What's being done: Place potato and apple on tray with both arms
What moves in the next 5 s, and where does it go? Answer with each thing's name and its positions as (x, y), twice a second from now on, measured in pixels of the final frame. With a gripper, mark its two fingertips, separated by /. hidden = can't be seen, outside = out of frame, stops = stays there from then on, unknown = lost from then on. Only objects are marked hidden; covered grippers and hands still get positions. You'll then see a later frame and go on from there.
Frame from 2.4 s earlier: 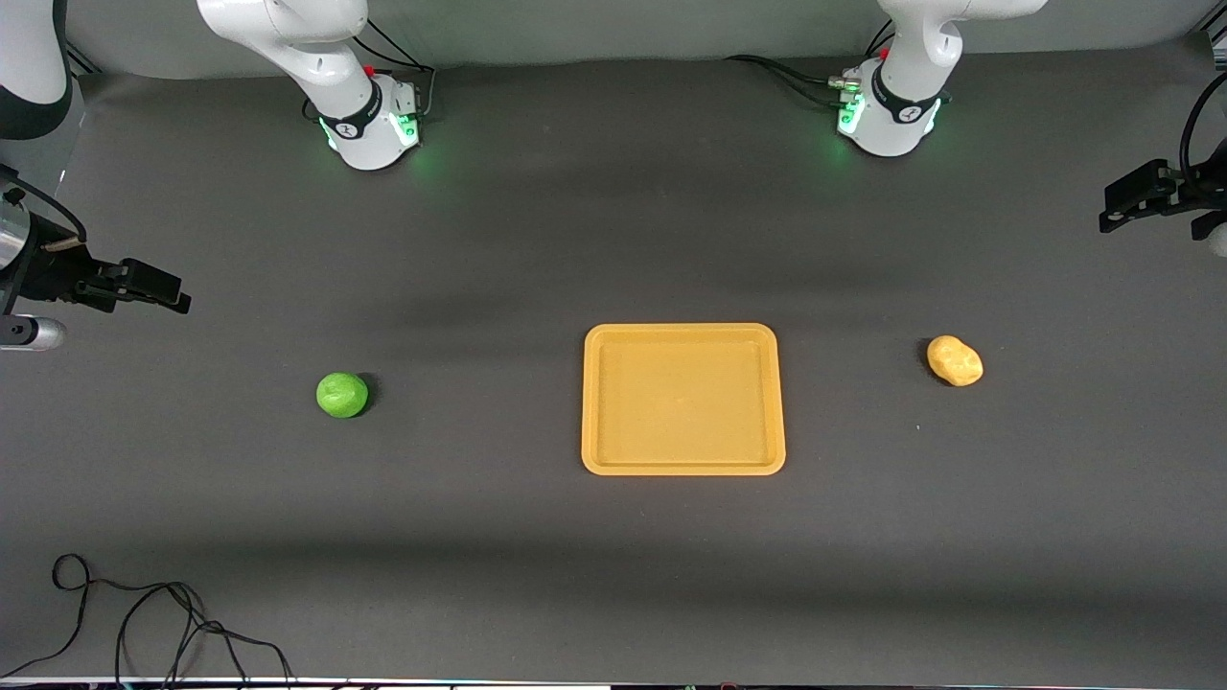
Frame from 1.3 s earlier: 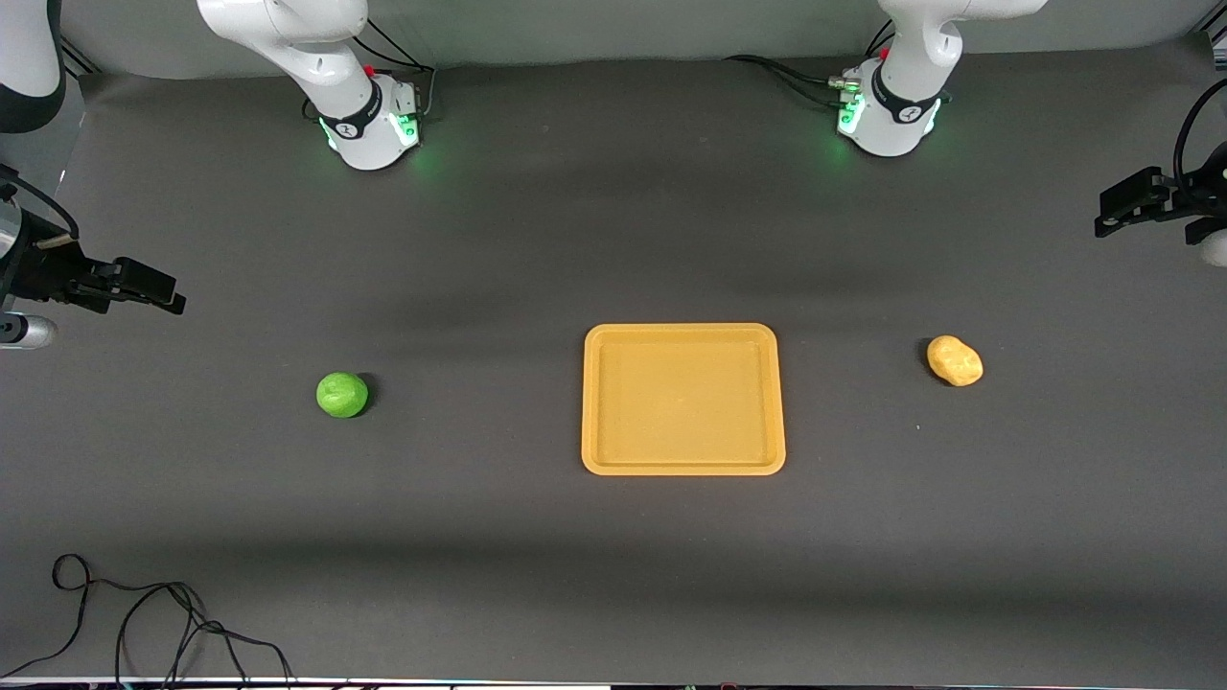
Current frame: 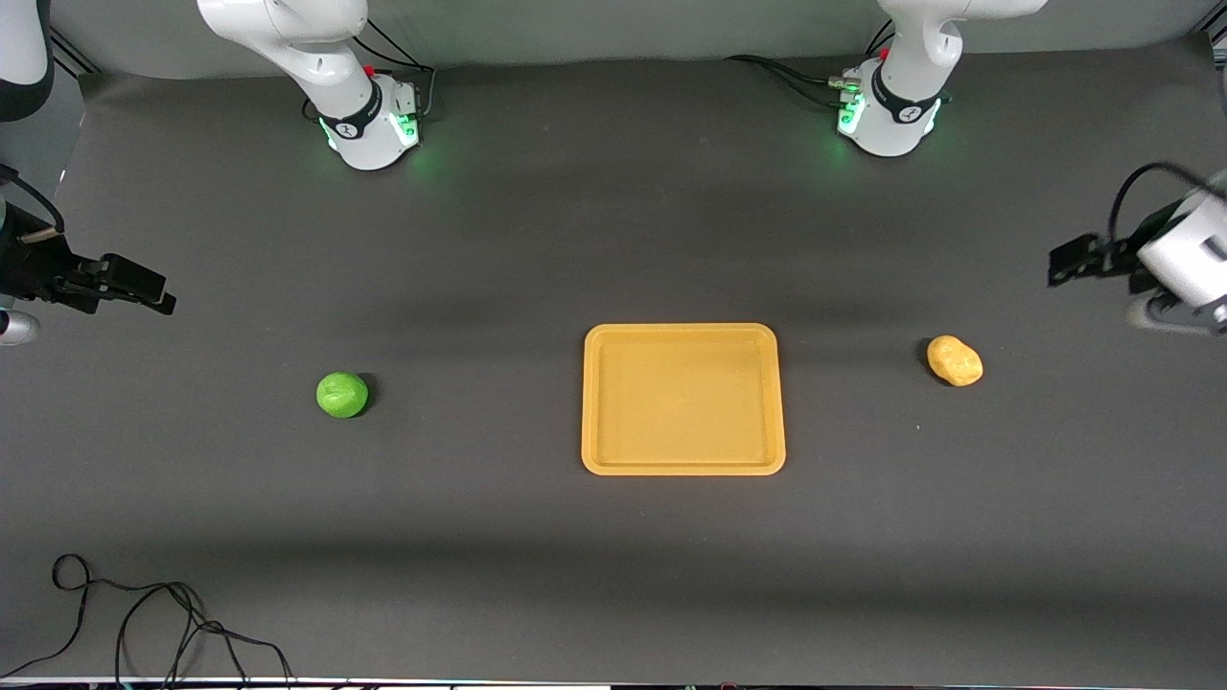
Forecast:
robot's left gripper: (1054, 280)/(1129, 286) (1000, 331)/(1064, 338) (963, 354)/(1020, 360) (946, 355)/(999, 360) (957, 361)/(1009, 366) (942, 371)/(991, 375) (942, 373)/(992, 377) (950, 363)/(999, 368) (941, 362)/(989, 367) (936, 367)/(983, 372) (951, 366)/(998, 372)

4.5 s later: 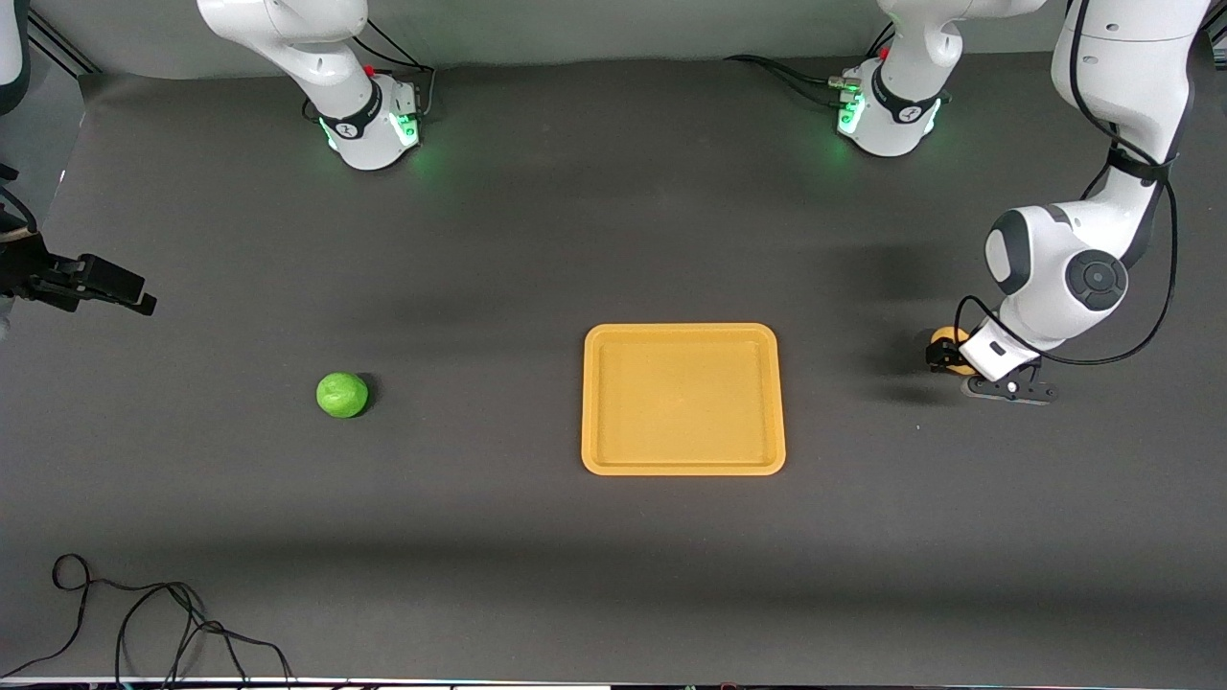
yellow potato: (953, 351) (959, 352) (961, 343) (963, 339) (961, 335) (962, 335) (961, 336) (944, 335) (877, 325) (814, 323) (775, 336)
robot's left gripper: (936, 367)/(983, 372) (954, 366)/(1002, 372) (960, 360)/(1006, 365) (947, 357)/(992, 363) (941, 355)/(985, 361) (938, 352)/(987, 358) (939, 351)/(978, 356) (930, 356)/(967, 360) (867, 353)/(904, 351) (801, 346)/(840, 340) (741, 370)/(777, 360)

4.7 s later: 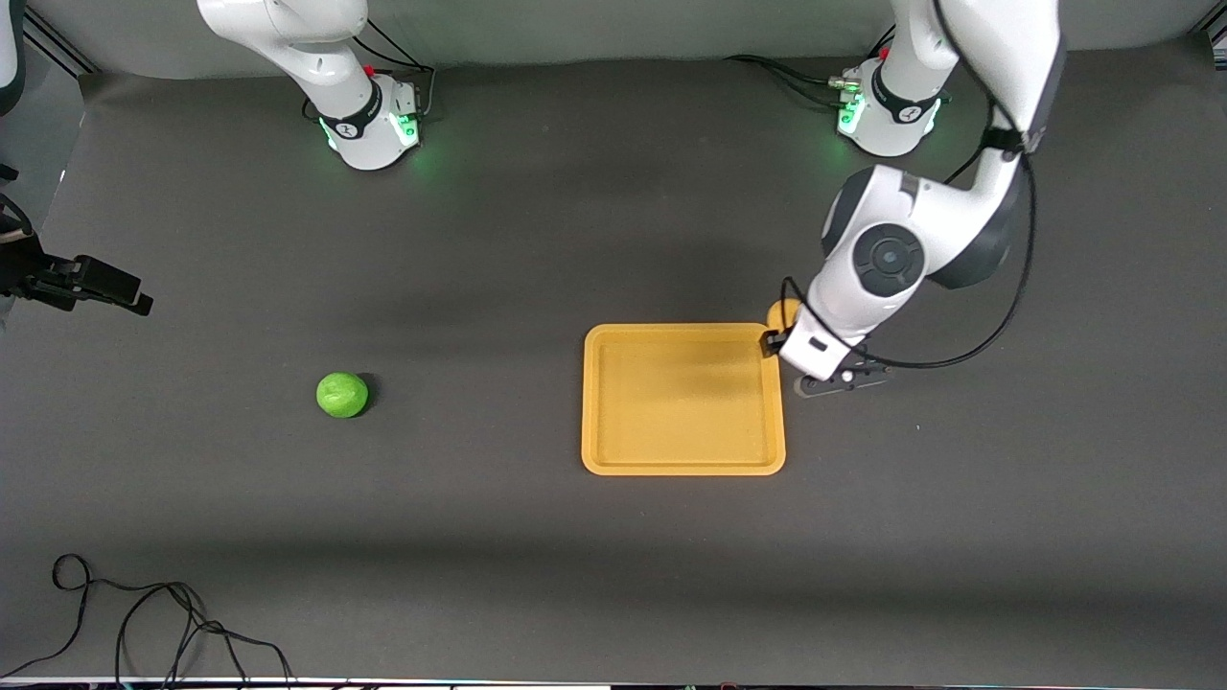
yellow potato: (790, 324) (766, 343) (742, 362) (725, 377) stops
robot's left gripper: (779, 353)/(816, 345) (721, 377)/(755, 367) (712, 397)/(744, 386) (712, 400)/(744, 389) (706, 407)/(750, 392) (754, 390)/(808, 377) (891, 335)/(957, 329) (1040, 288)/(1111, 283) (1082, 281)/(1154, 277) (1081, 283)/(1159, 280) (1072, 286)/(1152, 285)
robot's right gripper: (77, 303)/(146, 308) (77, 303)/(146, 308) (79, 304)/(148, 308) (79, 304)/(148, 308) (79, 304)/(148, 308) (85, 305)/(154, 309) (187, 351)/(252, 349) (267, 383)/(320, 382) (305, 396)/(354, 396) (320, 396)/(367, 395) (325, 397)/(363, 396)

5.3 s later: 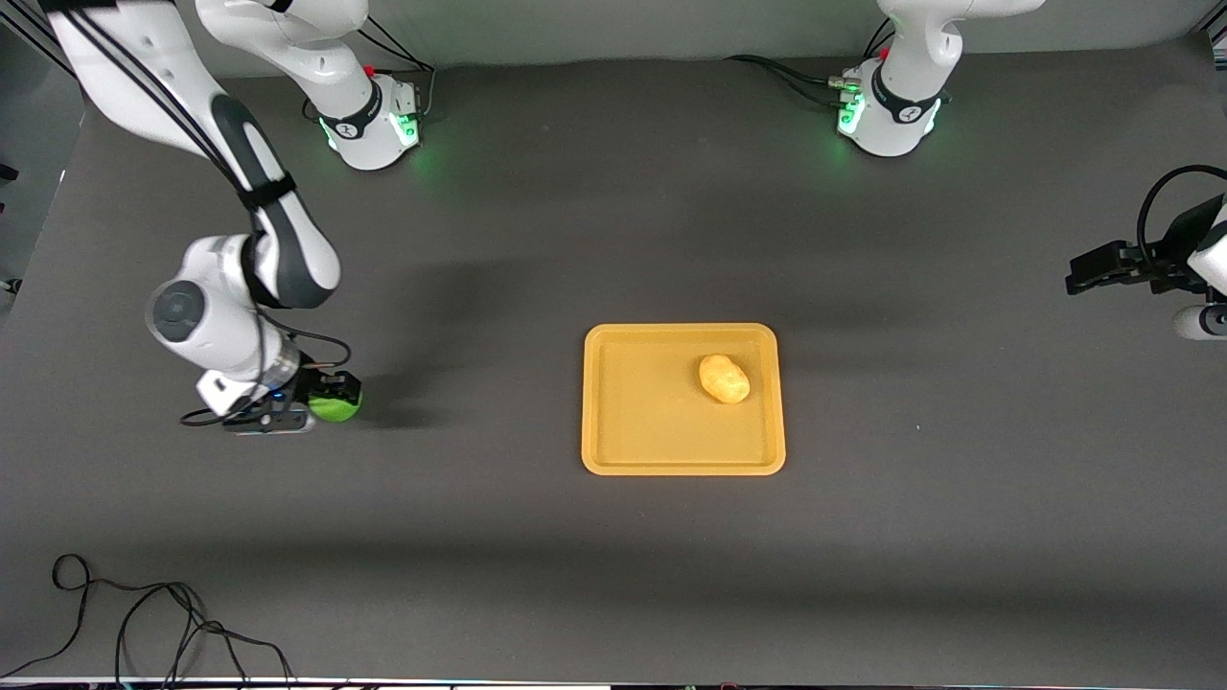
green apple: (334, 397) (317, 388) (522, 372) (636, 373) (652, 392) (650, 401) stops
robot's left gripper: (1072, 286)/(1151, 285) (1073, 287)/(1150, 285) (1061, 286)/(1138, 287) (1056, 294)/(1134, 295) (1069, 294)/(1147, 296) (1069, 297)/(1152, 299) (1072, 299)/(1154, 301) (1071, 299)/(1153, 301) (1069, 306)/(1150, 308) (1059, 310)/(1138, 313) (1054, 310)/(1133, 313)
robot's right gripper: (313, 401)/(352, 399) (282, 391)/(332, 387) (493, 370)/(542, 375) (618, 363)/(662, 372) (628, 392)/(669, 400) (623, 399)/(663, 406) (620, 399)/(668, 407) (610, 378)/(666, 389) (502, 344)/(569, 358) (303, 311)/(377, 311) (135, 311)/(211, 306)

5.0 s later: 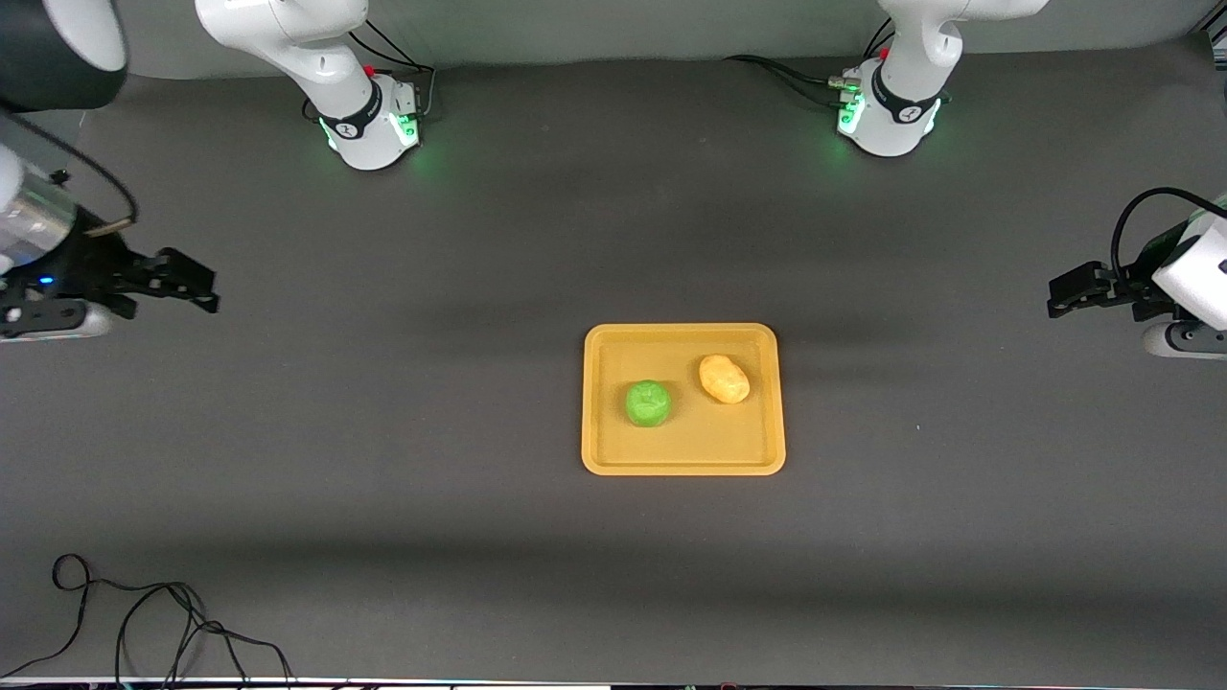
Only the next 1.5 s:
robot's right gripper: (136, 311)/(211, 306) (96, 312)/(172, 310) (69, 309)/(144, 312) (79, 308)/(154, 309)

